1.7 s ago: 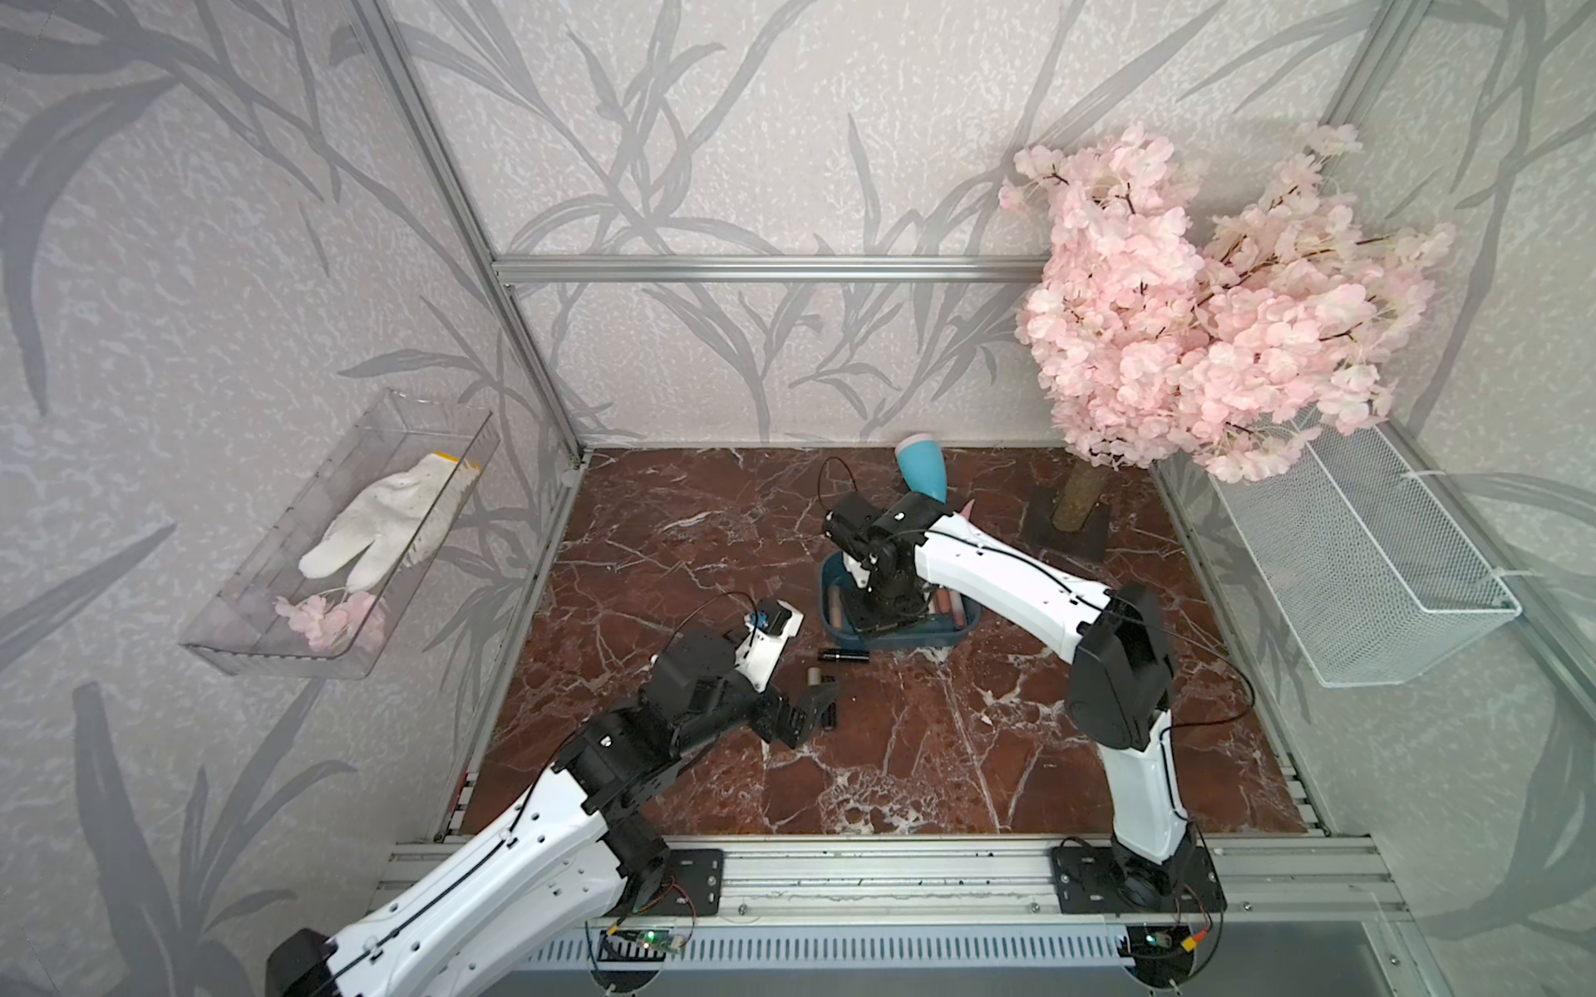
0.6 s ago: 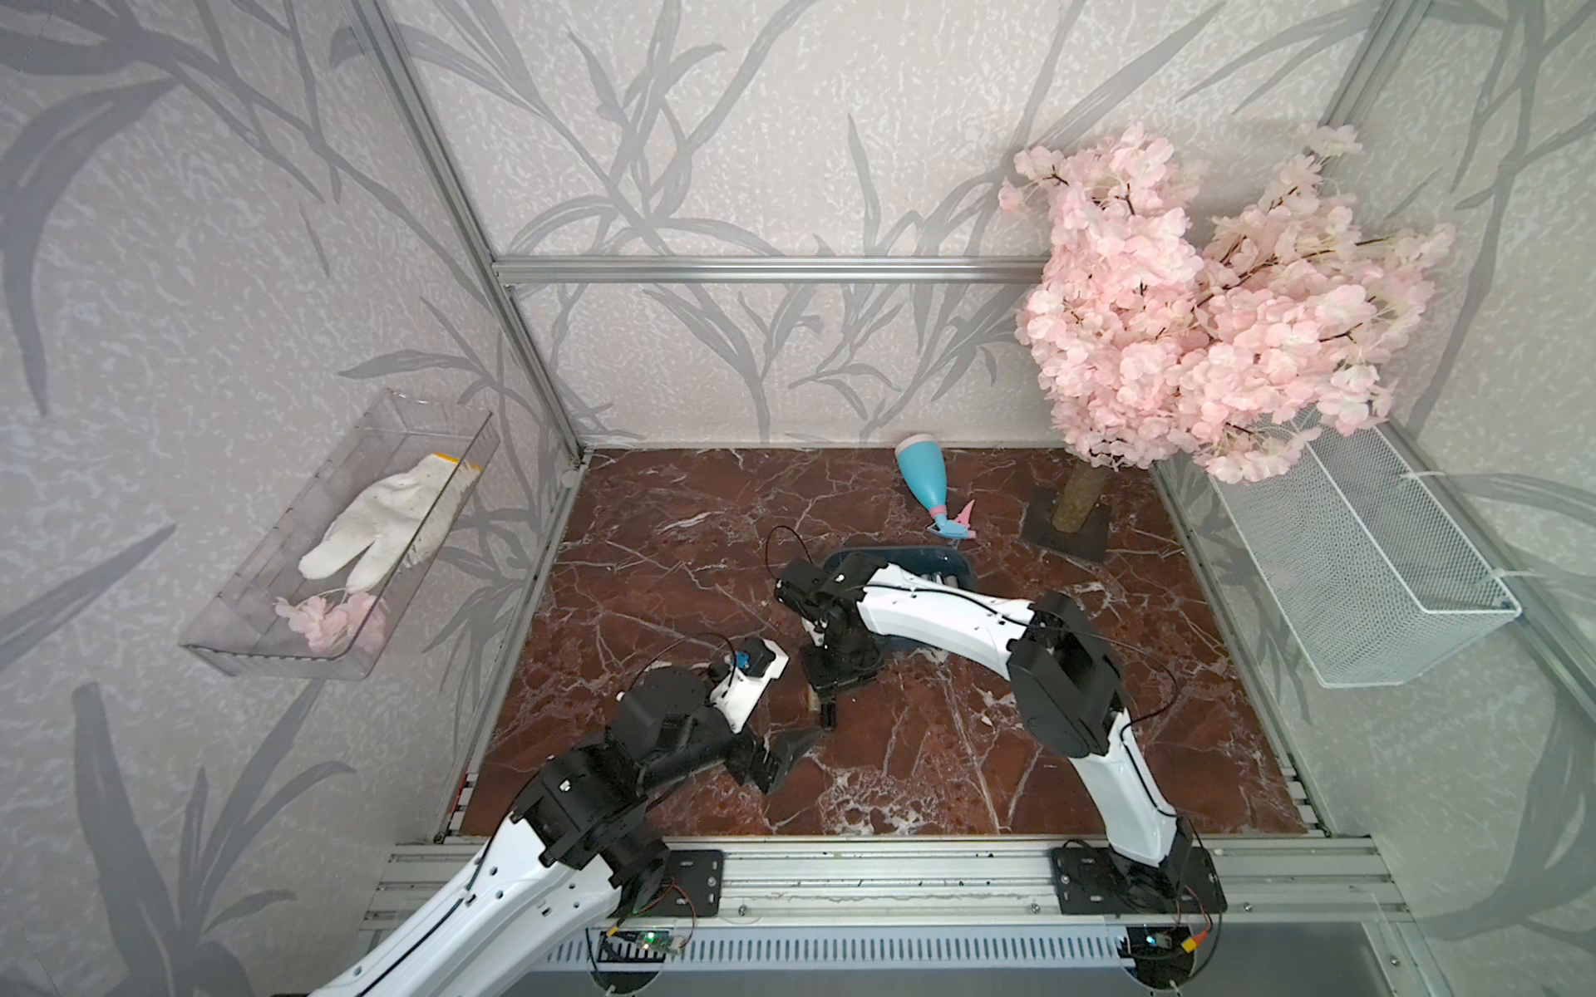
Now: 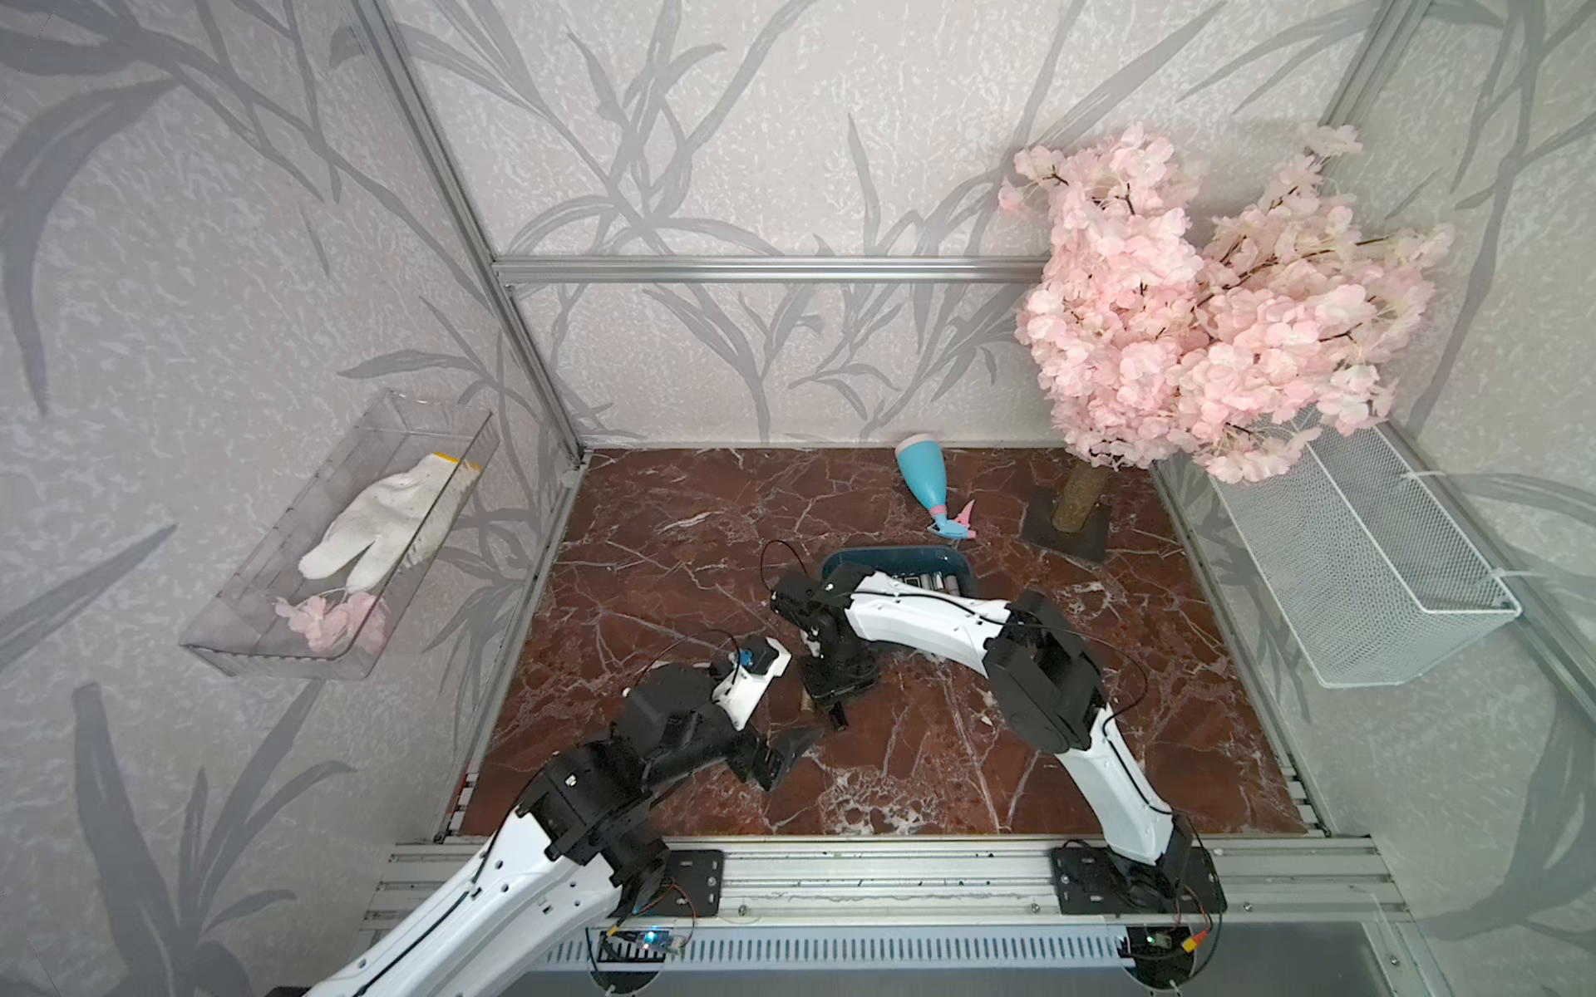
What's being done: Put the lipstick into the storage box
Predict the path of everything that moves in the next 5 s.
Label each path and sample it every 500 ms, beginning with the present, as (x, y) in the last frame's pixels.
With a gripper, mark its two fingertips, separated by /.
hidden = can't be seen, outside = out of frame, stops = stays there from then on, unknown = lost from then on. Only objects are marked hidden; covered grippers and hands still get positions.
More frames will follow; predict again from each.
black lipstick: (835, 708) (842, 708) (853, 700) (870, 666) (881, 633) (888, 613) stops
robot's left gripper: (773, 678)/(820, 731) (781, 672)/(827, 724) (783, 663)/(830, 716) (798, 647)/(845, 700) (810, 621)/(859, 669) (808, 597)/(853, 626) stops
robot's right gripper: (822, 710)/(844, 702) (829, 706)/(840, 701) (844, 700)/(856, 695) (875, 639)/(887, 637) (871, 586)/(884, 585) (862, 587)/(874, 587) (866, 603)/(877, 603) (871, 605)/(882, 604) (876, 607)/(887, 606) stops

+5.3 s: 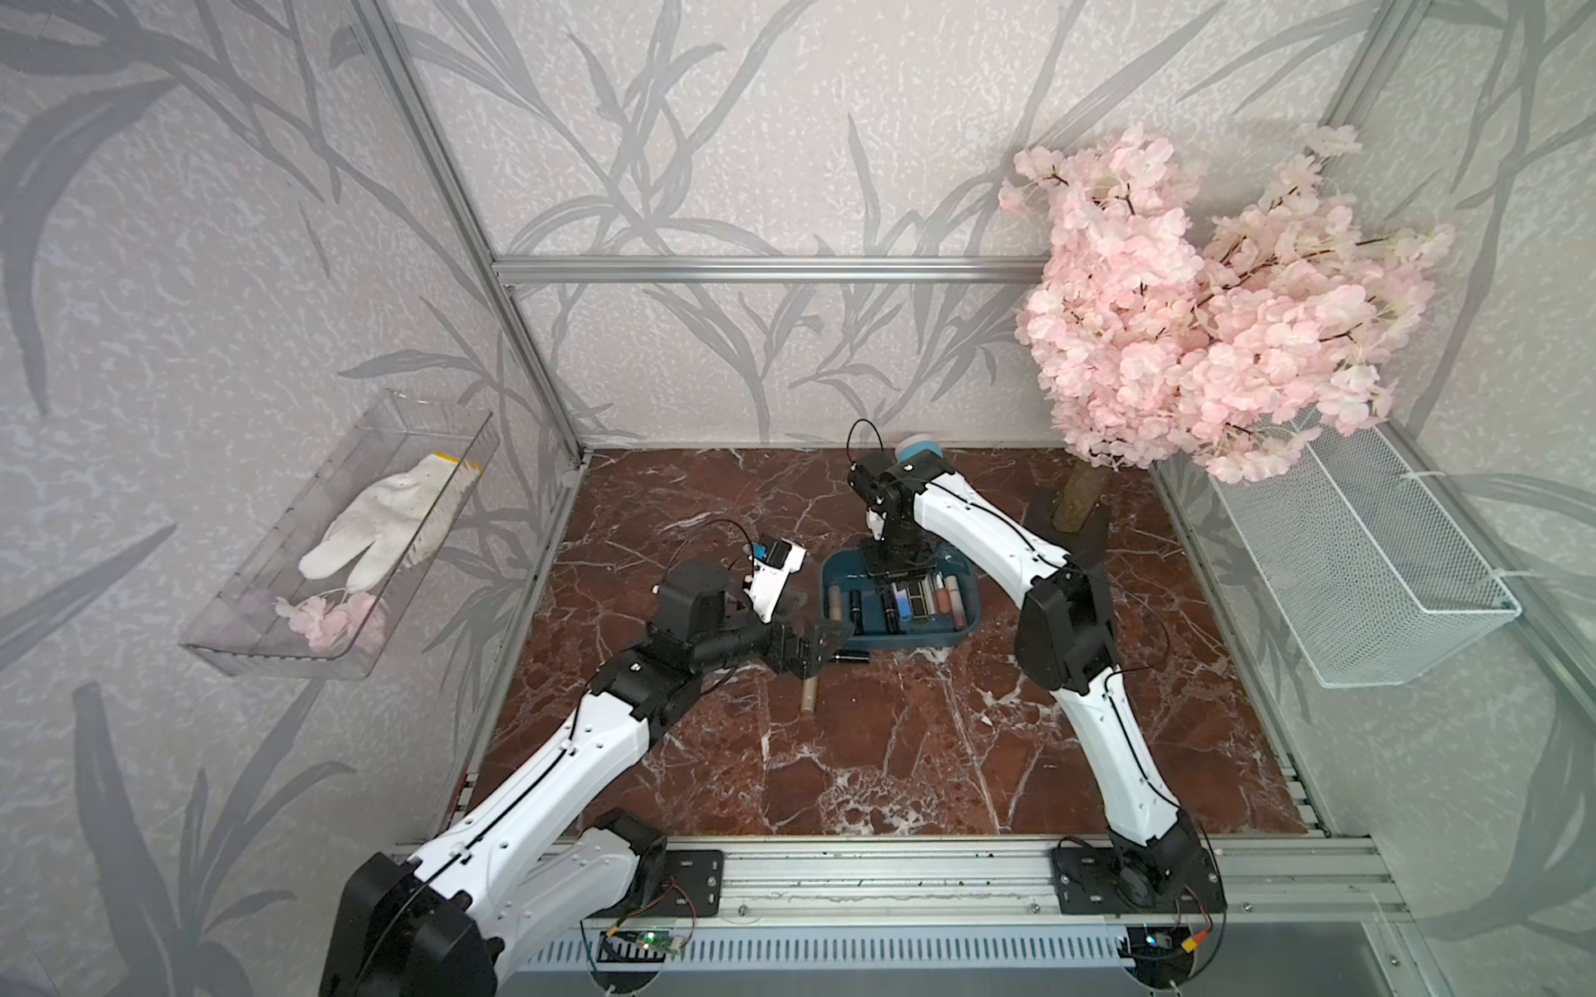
beige lipstick: (810, 688) (810, 688) (810, 688) (810, 688) (810, 688) (808, 686) (795, 665) (823, 588) (885, 573) (895, 596) (893, 603)
robot's left gripper: (806, 597)/(850, 629) (784, 618)/(830, 653) (756, 640)/(804, 678) (757, 650)/(805, 687) (761, 653)/(807, 692) (762, 667)/(808, 709) (761, 659)/(806, 704) (769, 633)/(816, 678) (801, 626)/(845, 666) (816, 639)/(861, 675) (813, 644)/(859, 678)
robot's right gripper: (877, 590)/(897, 587) (854, 604)/(876, 599) (810, 693)/(835, 684) (800, 695)/(826, 687) (789, 693)/(814, 685) (794, 696)/(813, 690) (783, 668)/(796, 663) (811, 586)/(824, 584) (873, 577)/(886, 575) (888, 600)/(900, 598) (883, 608)/(896, 606)

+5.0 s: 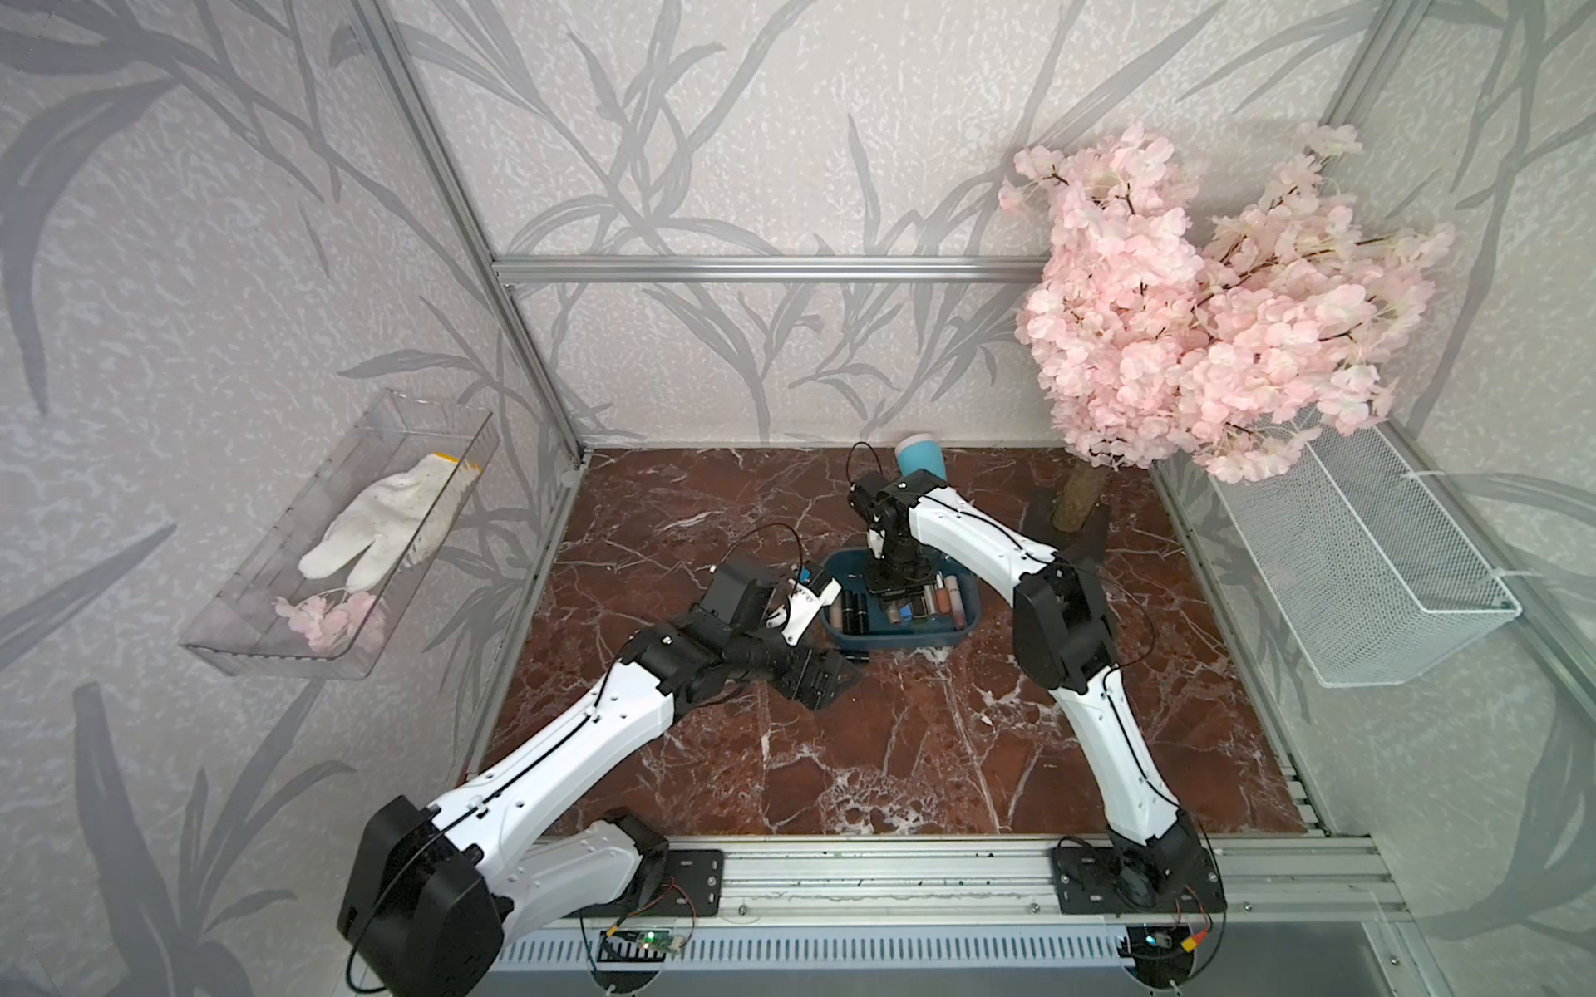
robot's left gripper: (813, 644)/(859, 678) (814, 645)/(860, 678) (815, 644)/(861, 677) (806, 643)/(853, 679) (773, 664)/(826, 689) (761, 660)/(817, 673) (752, 657)/(809, 673) stops
robot's right gripper: (883, 608)/(896, 606) (880, 607)/(893, 605) (877, 605)/(895, 602) (878, 590)/(897, 588) (858, 655)/(879, 649) (854, 701)/(876, 691) (848, 686)/(872, 670) (842, 670)/(866, 652) (829, 677)/(854, 656) stops

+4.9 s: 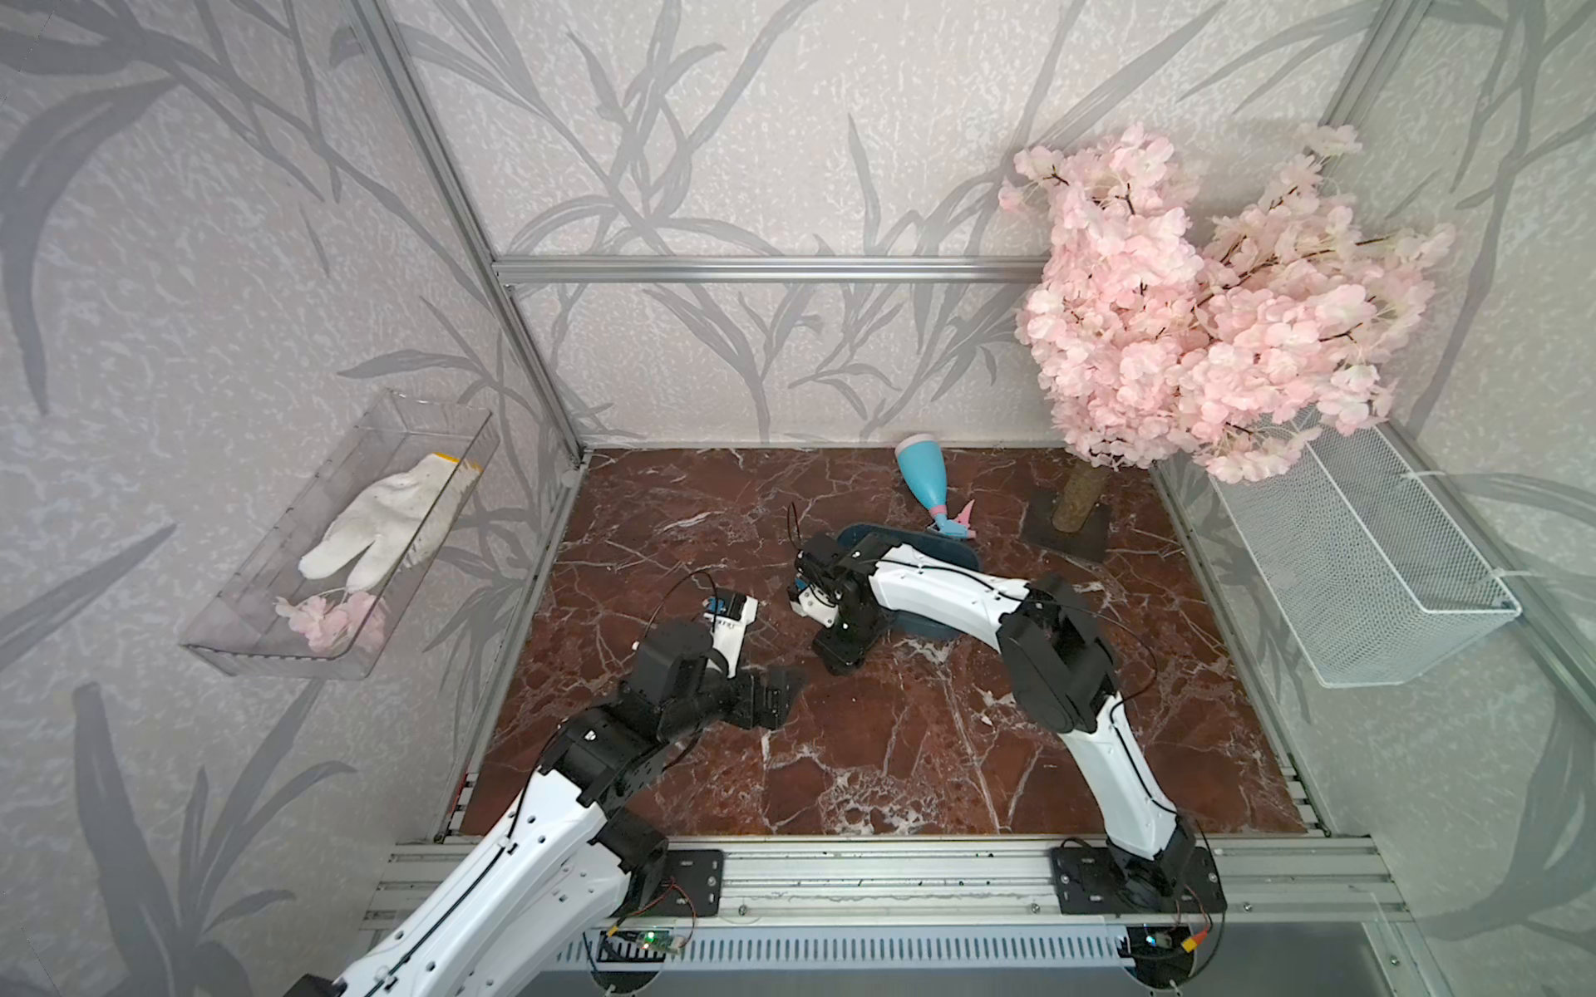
glossy black lipstick: hidden hidden hidden hidden hidden (908, 561) (905, 570) (899, 582) (893, 588) stops
robot's left gripper: (745, 658)/(803, 674) (745, 659)/(803, 675) (746, 659)/(804, 675) (742, 649)/(801, 666) (746, 611)/(806, 634) (765, 609)/(822, 632) (771, 613)/(828, 635) stops
robot's right gripper: (833, 672)/(856, 647) (834, 669)/(852, 650) (838, 662)/(847, 653) (818, 641)/(828, 634) (838, 574)/(850, 572) (881, 553)/(894, 553) (887, 577)/(900, 577) (887, 591)/(899, 590) stops

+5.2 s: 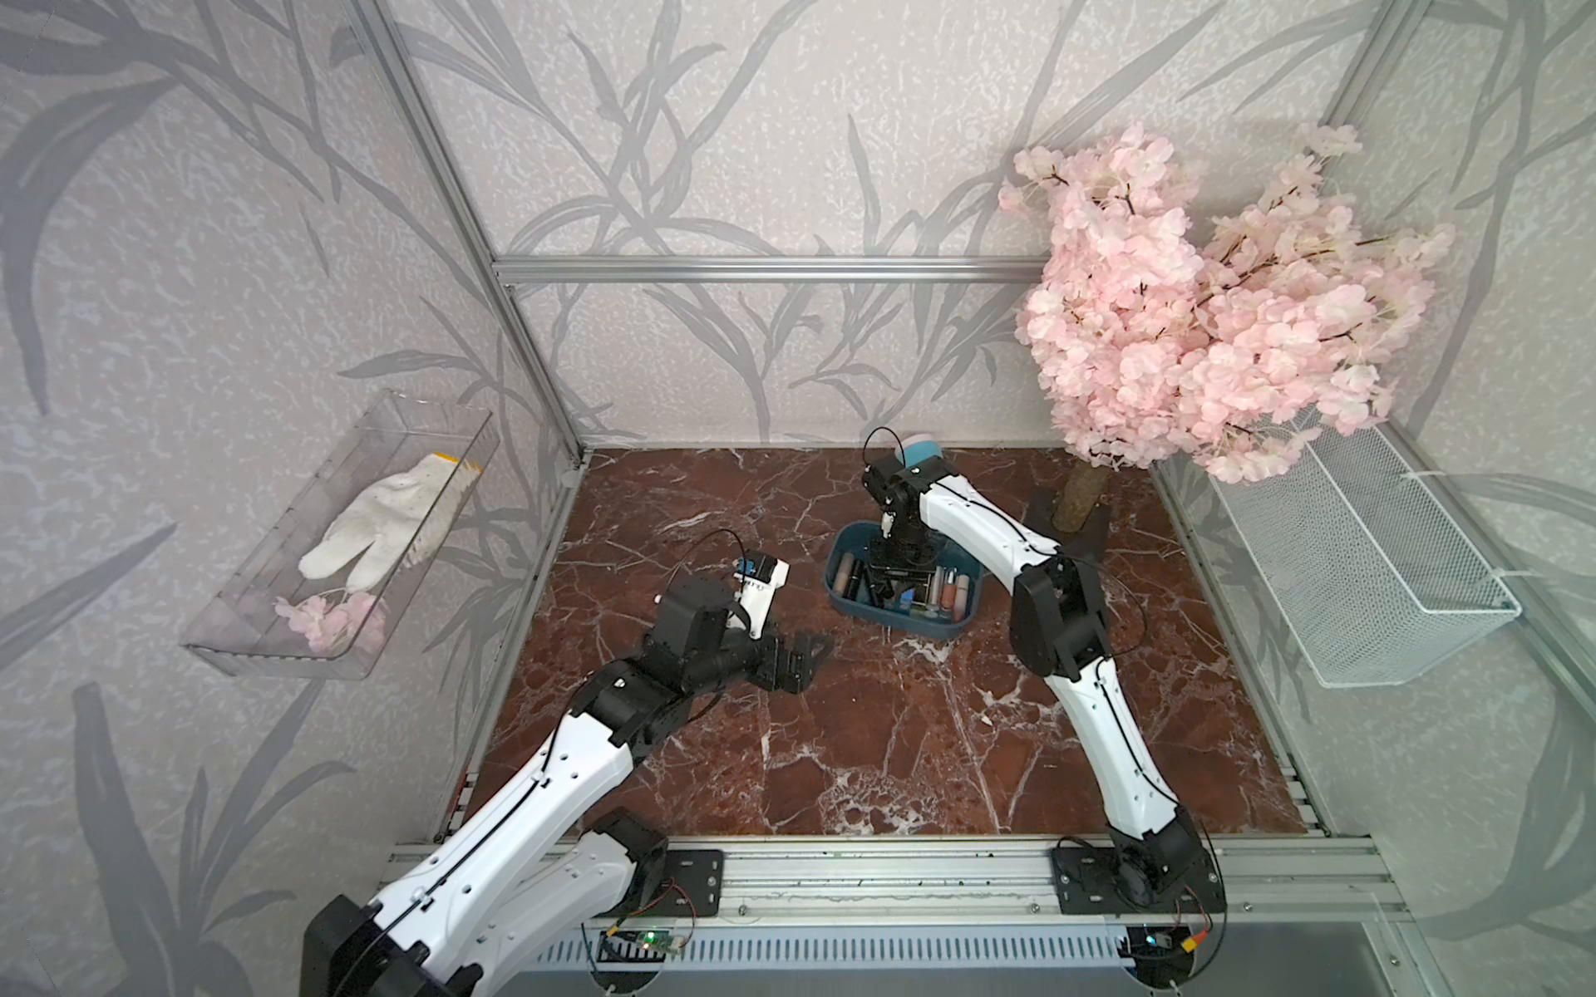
robot's left gripper: (776, 621)/(831, 643) (776, 621)/(831, 643) (775, 619)/(830, 642) (765, 607)/(823, 625) (736, 610)/(798, 622) (693, 625)/(760, 623) (641, 643)/(713, 633) (613, 642)/(691, 636) (614, 624)/(690, 618) (603, 611)/(671, 596) (604, 602)/(668, 588)
robot's right gripper: (876, 589)/(896, 591) (864, 585)/(885, 587) (858, 583)/(879, 585) (820, 540)/(844, 544) (837, 542)/(874, 524) (919, 574)/(967, 545) (1046, 587)/(1111, 589) (1041, 590)/(1103, 590) (1032, 575)/(1092, 573) (1023, 577)/(1081, 570) (1021, 578)/(1078, 569)

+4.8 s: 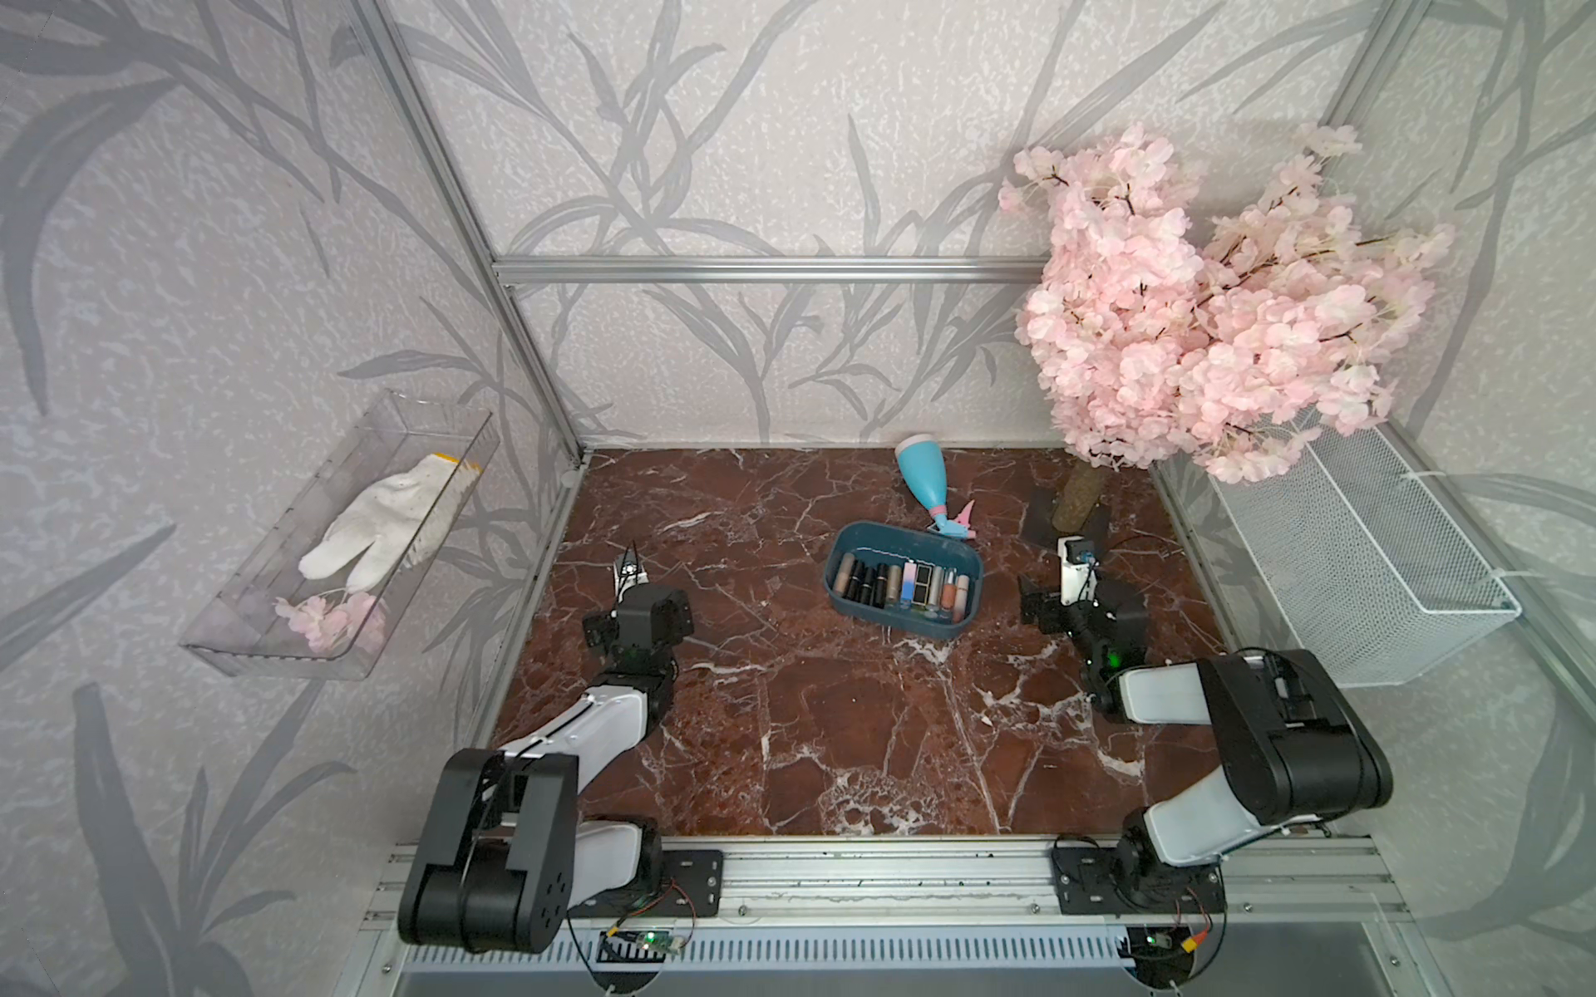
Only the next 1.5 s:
robot's left gripper: (598, 610)/(663, 593) (612, 589)/(675, 575) (628, 580)/(689, 572) (632, 578)/(693, 572)

